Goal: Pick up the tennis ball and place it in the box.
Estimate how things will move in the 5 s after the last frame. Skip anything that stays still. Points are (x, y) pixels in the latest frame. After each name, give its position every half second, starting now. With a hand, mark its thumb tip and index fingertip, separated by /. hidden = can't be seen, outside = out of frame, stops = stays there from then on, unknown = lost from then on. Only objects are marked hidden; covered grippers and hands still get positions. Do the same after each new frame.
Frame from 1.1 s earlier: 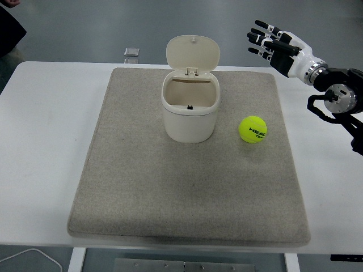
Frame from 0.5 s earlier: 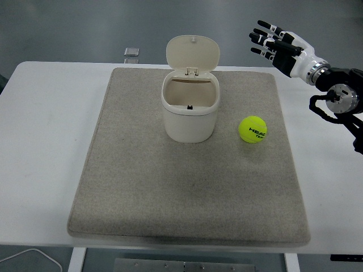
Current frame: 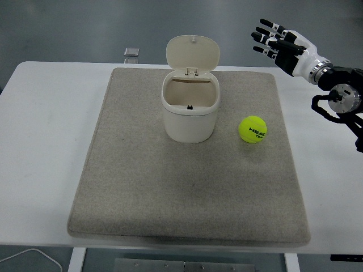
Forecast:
yellow tennis ball: (252, 129) (252, 129) (252, 129) (252, 129) (252, 129) (252, 129) (252, 129) (252, 129) (252, 129) (255, 129) (258, 110)
black and white robot hand: (268, 43)/(260, 20) (272, 44)/(265, 22) (259, 46)/(267, 28) (261, 73)/(262, 43) (266, 101)/(254, 64) (267, 122)/(248, 86) (267, 138)/(243, 105) (259, 144)/(234, 112) (260, 144)/(238, 120) (260, 142)/(240, 121) (262, 123)/(243, 100)

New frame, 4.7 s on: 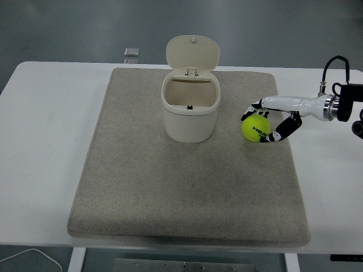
yellow tennis ball: (256, 128) (259, 98) (234, 85) (213, 78) (204, 79) (202, 81) (203, 81) (199, 95) (197, 104) stops
black and white robot hand: (260, 141)/(241, 120) (263, 112)/(244, 88) (239, 100)/(218, 73) (217, 94)/(196, 65) (208, 94)/(189, 65) (206, 96)/(187, 68) (207, 96)/(187, 67) (215, 98)/(193, 65) (239, 89)/(221, 53) (269, 75)/(252, 42) (291, 66)/(270, 39)

